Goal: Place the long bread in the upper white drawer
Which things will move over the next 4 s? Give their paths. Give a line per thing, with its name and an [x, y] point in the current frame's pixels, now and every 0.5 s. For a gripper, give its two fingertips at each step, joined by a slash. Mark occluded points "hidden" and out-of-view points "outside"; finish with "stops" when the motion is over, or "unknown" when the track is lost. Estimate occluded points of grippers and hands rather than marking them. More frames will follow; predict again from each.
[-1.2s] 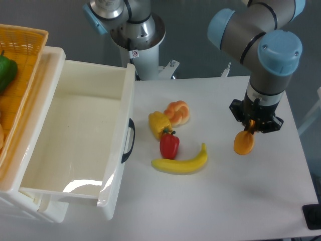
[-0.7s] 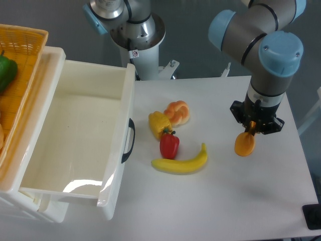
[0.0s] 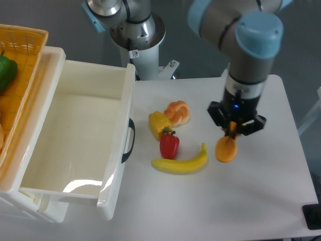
long orange bread: [232, 134] [190, 121] [150, 105] [124, 103] [101, 117] [88, 122] [84, 145] [86, 150] [90, 149]
gripper: [232, 141]/[228, 139] [191, 134]/[187, 133] [148, 109]/[143, 108] [125, 116]/[119, 115] [99, 130]/[92, 128] [90, 137]/[75, 132] [100, 135]/[65, 124] [104, 132]/[69, 122] [188, 130]/[153, 122]

